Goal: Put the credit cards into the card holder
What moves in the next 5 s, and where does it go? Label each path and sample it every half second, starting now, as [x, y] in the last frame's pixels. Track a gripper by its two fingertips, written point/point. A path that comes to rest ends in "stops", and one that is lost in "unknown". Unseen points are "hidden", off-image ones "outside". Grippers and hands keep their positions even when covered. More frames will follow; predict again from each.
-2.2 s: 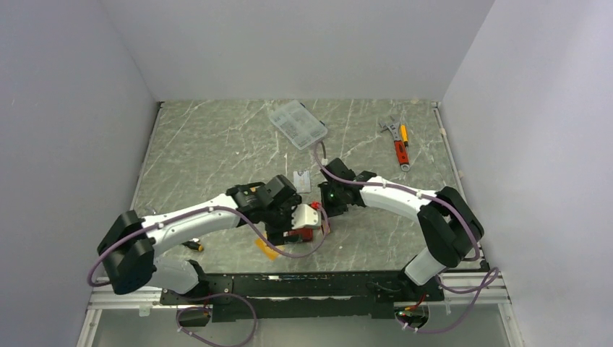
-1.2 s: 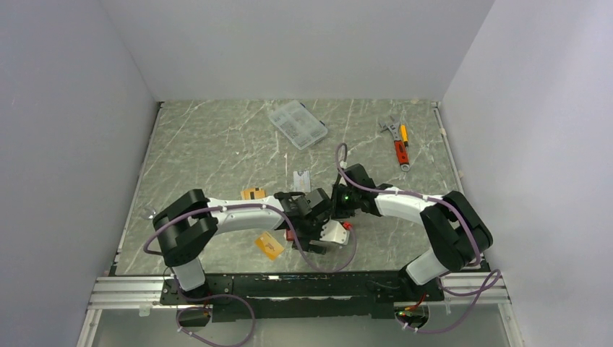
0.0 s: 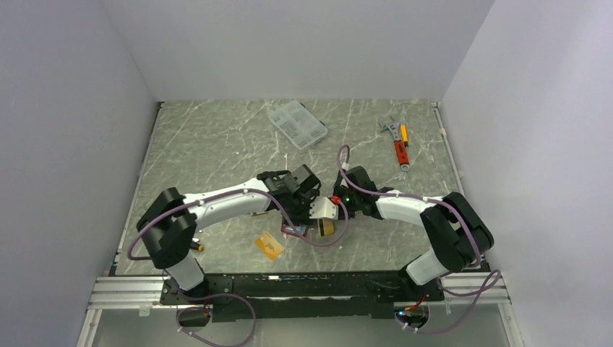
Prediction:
gold card with black stripe: [327, 227] [327, 227] [327, 226] [328, 226] [331, 226] [334, 226] [328, 229] [327, 231] [327, 232] [321, 233] [315, 235]
robot's left gripper: [298, 206]/[297, 222] [280, 199]/[281, 215] [270, 195]/[274, 212] [265, 195]/[275, 212] [272, 204]/[273, 206] [277, 205]/[277, 205] stops
robot's right gripper: [325, 217]/[326, 217] [326, 217]/[326, 217] [327, 217]/[327, 217] [327, 218]/[327, 218] [330, 220]/[330, 220] [333, 216]/[333, 216] [325, 222]/[325, 222] [322, 223]/[322, 223] [326, 220]/[326, 220] [317, 223]/[317, 223] [308, 224]/[308, 224]

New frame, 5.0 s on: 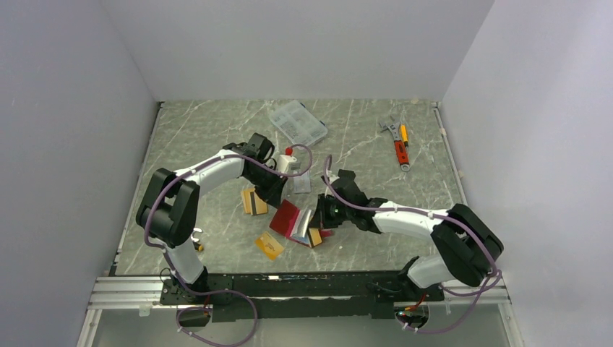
gold card with black stripe: [315, 235] [308, 233] [301, 231] [297, 230] [298, 230] [300, 231] [300, 230] [302, 231] [305, 232] [309, 233] [314, 236]
robot's left gripper: [279, 206]/[280, 207] [281, 203]/[283, 204] [283, 207]/[285, 209] [287, 215]/[288, 216] [277, 207]/[280, 210] [272, 205]/[284, 216] [276, 217]/[287, 228] [279, 220]/[285, 225] [285, 219]/[287, 221] [288, 222]/[289, 222] [290, 226]/[290, 226]
robot's right gripper: [309, 225]/[309, 225] [300, 222]/[300, 222] [296, 222]/[296, 222] [293, 221]/[293, 221] [295, 223]/[295, 223] [296, 223]/[296, 223] [296, 222]/[296, 222] [301, 223]/[301, 223] [308, 225]/[309, 225] stops

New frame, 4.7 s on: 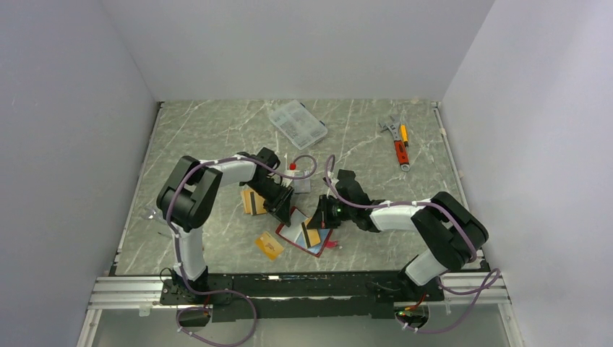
gold card with black stripe: [310, 234] [318, 238] [326, 243] [328, 244] [327, 244] [325, 241] [320, 232] [309, 229] [304, 230] [303, 232] [309, 238]
robot's right gripper: [308, 226]/[308, 226] [310, 223]/[310, 223] [323, 232]/[323, 232] [325, 237]/[325, 237] [323, 237]/[323, 237] [321, 233]/[321, 233] [316, 224]/[316, 224] [305, 223]/[305, 223] [299, 221]/[299, 221] [298, 224]/[298, 224] [305, 231]/[305, 231]

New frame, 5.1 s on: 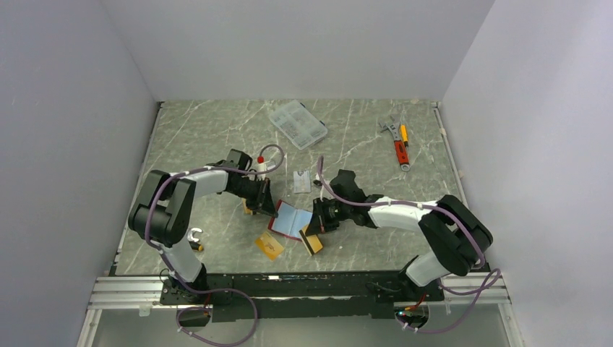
gold card with black stripe: [311, 241] [303, 228] [299, 230] [305, 234] [306, 231] [304, 226] [305, 219] [306, 222] [304, 223] [306, 220] [306, 218]
robot's left gripper: [278, 215]/[278, 215] [279, 227]/[284, 225] [275, 216]/[287, 217] [278, 197]/[287, 215] [270, 172]/[267, 201] [276, 173]/[265, 201] [289, 203]/[280, 224] [289, 219]/[278, 234] [284, 226]/[274, 235] [282, 230]/[278, 233] [283, 233]/[280, 236]
robot's right gripper: [306, 234]/[306, 234] [298, 221]/[298, 221] [293, 223]/[293, 223] [299, 227]/[299, 227] [304, 228]/[304, 228] [298, 219]/[298, 219] [301, 209]/[301, 209] [302, 216]/[302, 216] [300, 215]/[300, 215] [302, 213]/[302, 213] [303, 210]/[303, 210]

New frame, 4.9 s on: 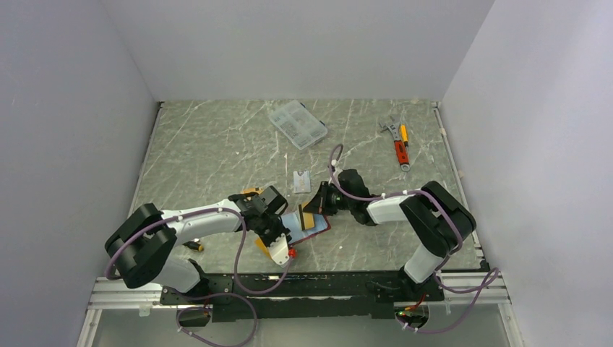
red card holder: [304, 226] [304, 226] [304, 226] [304, 226] [308, 225] [312, 223] [312, 223] [314, 223] stops
gold card with black stripe: [306, 218] [306, 222] [306, 223] [306, 224] [310, 223] [315, 221] stops
robot's left gripper: [283, 233]/[280, 235] [282, 235]/[281, 236] [282, 236]/[282, 236] [282, 236]/[282, 236] [283, 235]/[283, 235] [284, 233]/[284, 233] [298, 220]/[298, 220] [294, 226]/[294, 226] [294, 227]/[294, 227] [291, 229]/[291, 229] [292, 224]/[292, 224]
robot's right gripper: [304, 209]/[304, 209] [303, 214]/[303, 214] [302, 216]/[302, 216] [301, 218]/[301, 218] [296, 214]/[305, 214] [301, 212]/[311, 213] [301, 212]/[312, 213] [301, 211]/[313, 213] [302, 211]/[317, 213] [306, 213]/[324, 211] [319, 209]/[335, 211]

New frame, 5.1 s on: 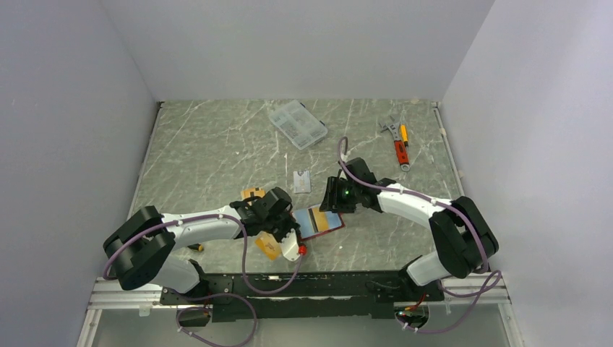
gold card with black stripe: [319, 220] [319, 220] [318, 221] [314, 222] [310, 222] [308, 223] [303, 223] stops
robot's right gripper: [321, 209]/[332, 210] [320, 209]/[328, 210] [316, 210]/[324, 211] [310, 213]/[318, 213] [309, 214]/[316, 215] [318, 217]/[318, 217] [311, 222]/[311, 222] stops

